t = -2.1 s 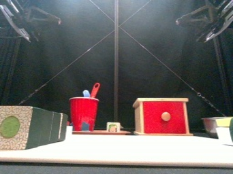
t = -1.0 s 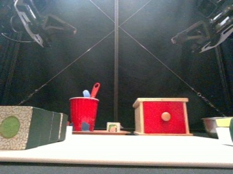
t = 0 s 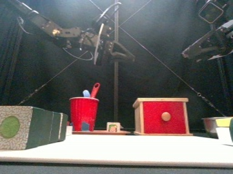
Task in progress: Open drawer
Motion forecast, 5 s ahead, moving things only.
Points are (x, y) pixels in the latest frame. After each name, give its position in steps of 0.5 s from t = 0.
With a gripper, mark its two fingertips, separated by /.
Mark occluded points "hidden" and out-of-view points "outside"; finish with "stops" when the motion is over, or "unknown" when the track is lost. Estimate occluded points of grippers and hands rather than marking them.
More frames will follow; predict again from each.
robot's left gripper: (128, 58)/(128, 58) (146, 79)/(146, 79) (148, 91)/(148, 91) (147, 94)/(147, 94) (147, 94)/(147, 94) (147, 94)/(147, 94) (147, 94)/(147, 94) (147, 94)/(147, 94) (147, 94)/(147, 94) (145, 98)/(145, 98) (143, 99)/(143, 99)
robot's right gripper: (190, 51)/(190, 52) (192, 63)/(192, 63) (187, 79)/(187, 79) (183, 97)/(183, 98) (173, 90)/(187, 105) (165, 104)/(183, 118) (163, 106)/(179, 119) (158, 109)/(174, 121) (160, 110)/(171, 119) (158, 109)/(169, 119) (156, 108)/(168, 118)

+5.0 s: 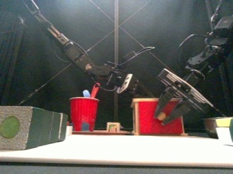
robot's left gripper: (143, 99)/(143, 99) (144, 101)/(144, 101) (144, 101)/(144, 101) (144, 101)/(144, 101) (144, 101)/(144, 101) (144, 102)/(144, 102) (144, 102)/(144, 102) (144, 103)/(144, 103) stops
robot's right gripper: (156, 108)/(168, 118) (158, 106)/(164, 112) (156, 104)/(175, 121) (157, 108)/(171, 120) (155, 106)/(169, 119) (155, 106)/(168, 118) (155, 105)/(168, 118) (154, 105)/(167, 118) (152, 106)/(165, 120) (154, 108)/(164, 118) (153, 106)/(163, 117)

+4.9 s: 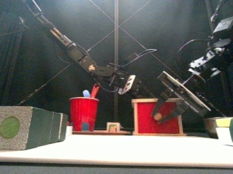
red drawer with wooden knob: (158, 118) (158, 117) (158, 116) (160, 114) (163, 115) (164, 117) (163, 117) stops
robot's left gripper: (145, 104)/(145, 104) (145, 104)/(145, 104) (145, 104)/(145, 104) (145, 104)/(145, 104) (145, 105)/(145, 105) (145, 105)/(145, 105) (145, 104)/(145, 104) (142, 96)/(142, 96) (137, 76)/(137, 76) (130, 58)/(130, 58) (101, 49)/(101, 49)
robot's right gripper: (153, 107)/(163, 118) (154, 105)/(165, 116) (153, 103)/(166, 116) (156, 101)/(169, 115) (159, 102)/(173, 116) (154, 97)/(176, 119) (151, 91)/(172, 114) (163, 78)/(184, 103) (184, 53)/(194, 82) (182, 42)/(177, 66) (170, 53)/(167, 66)

